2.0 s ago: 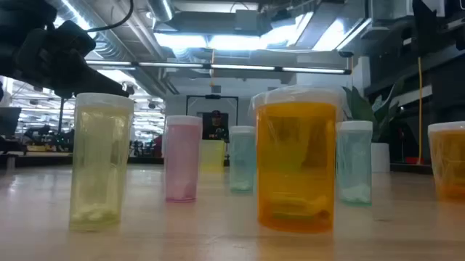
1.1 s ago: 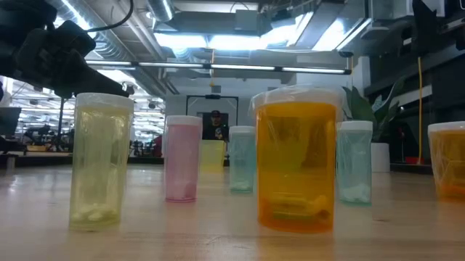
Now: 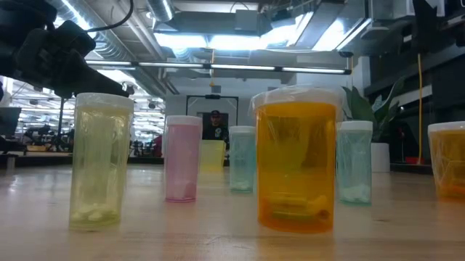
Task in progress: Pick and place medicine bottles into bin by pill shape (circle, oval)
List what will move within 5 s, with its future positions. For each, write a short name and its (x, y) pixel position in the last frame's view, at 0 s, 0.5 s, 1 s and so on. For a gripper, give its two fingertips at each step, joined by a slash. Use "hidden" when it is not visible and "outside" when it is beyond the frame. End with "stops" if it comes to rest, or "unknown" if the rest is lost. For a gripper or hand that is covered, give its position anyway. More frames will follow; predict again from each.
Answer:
robot's left gripper: (127, 97)/(121, 90) (127, 97)/(121, 90) (127, 97)/(121, 90) (127, 96)/(121, 90) (128, 93)/(123, 86) (132, 94)/(131, 88) stops
robot's right gripper: outside outside outside/(393, 1) outside/(385, 4) (402, 36)/(390, 70) outside/(457, 96) outside outside outside outside outside/(438, 132)

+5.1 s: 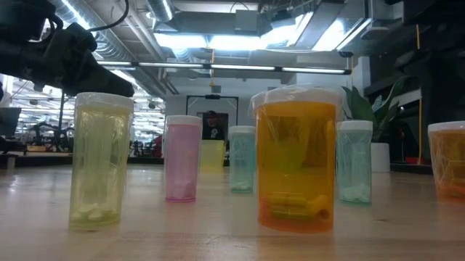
orange pill bottle: (454, 161) (454, 161) (401, 125) (349, 89) (308, 101) (268, 114) hidden hidden hidden hidden hidden
robot's right gripper: outside/(432, 130) outside/(427, 149) outside/(428, 149) (341, 72)/(335, 68) (279, 58)/(284, 60) (261, 121)/(268, 121) (263, 136)/(273, 137) (263, 140)/(273, 141) (262, 139)/(273, 141) (269, 110)/(279, 113) (331, 41)/(328, 54)

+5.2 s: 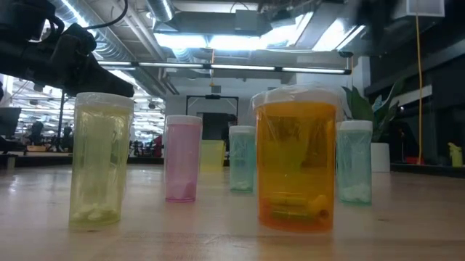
robot's right gripper: (399, 24)/(389, 43) outside outside outside outside outside outside outside outside outside outside

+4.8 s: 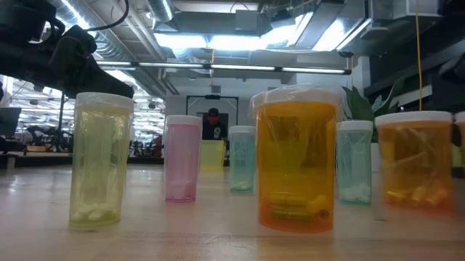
orange pill bottle: (464, 156) (461, 159) (460, 159) (459, 152) (459, 145) (407, 119) (320, 82) (289, 84) hidden hidden hidden
orange pill bottle: (416, 161) (405, 160) (400, 160) stops
robot's right gripper: outside outside outside/(449, 144) outside/(440, 166) outside/(454, 163) (369, 70)/(371, 69) (297, 67)/(304, 62) (270, 104)/(278, 107) (278, 133)/(285, 135) (276, 140)/(282, 142) (276, 151)/(282, 151)

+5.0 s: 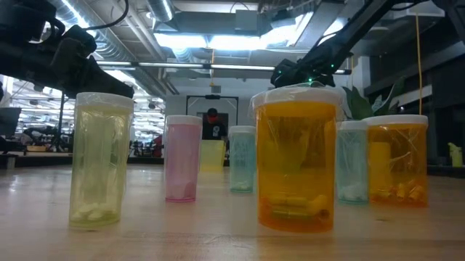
orange pill bottle: (396, 160) (396, 160) (396, 160) (396, 160) (396, 160) (396, 160) (396, 160) (386, 160) (378, 159) (368, 154) (357, 146)
robot's right gripper: (276, 151)/(282, 151) (272, 147)/(281, 148) (289, 112)/(300, 116) (340, 85)/(338, 94) (464, 120)/(441, 126) outside/(417, 156) (442, 141)/(380, 150) (397, 131)/(353, 138) (379, 152)/(342, 153) (377, 152)/(343, 153) (352, 137)/(334, 133)

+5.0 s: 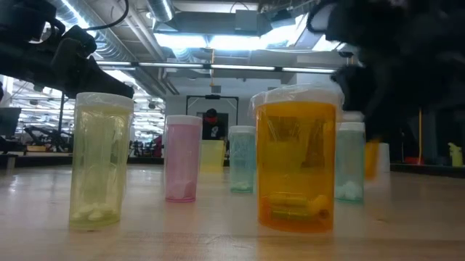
orange pill bottle: (357, 146) (298, 78) (269, 77) (262, 86) (261, 103) hidden hidden hidden hidden hidden hidden
robot's right gripper: (352, 137)/(334, 133) (282, 65)/(285, 64) (259, 75)/(265, 76) (255, 86)/(262, 89) (251, 103)/(257, 106) (257, 120)/(264, 122) (255, 138)/(262, 139) (258, 143)/(264, 144) (256, 142)/(264, 143) (270, 118)/(279, 123) (299, 77)/(294, 90)

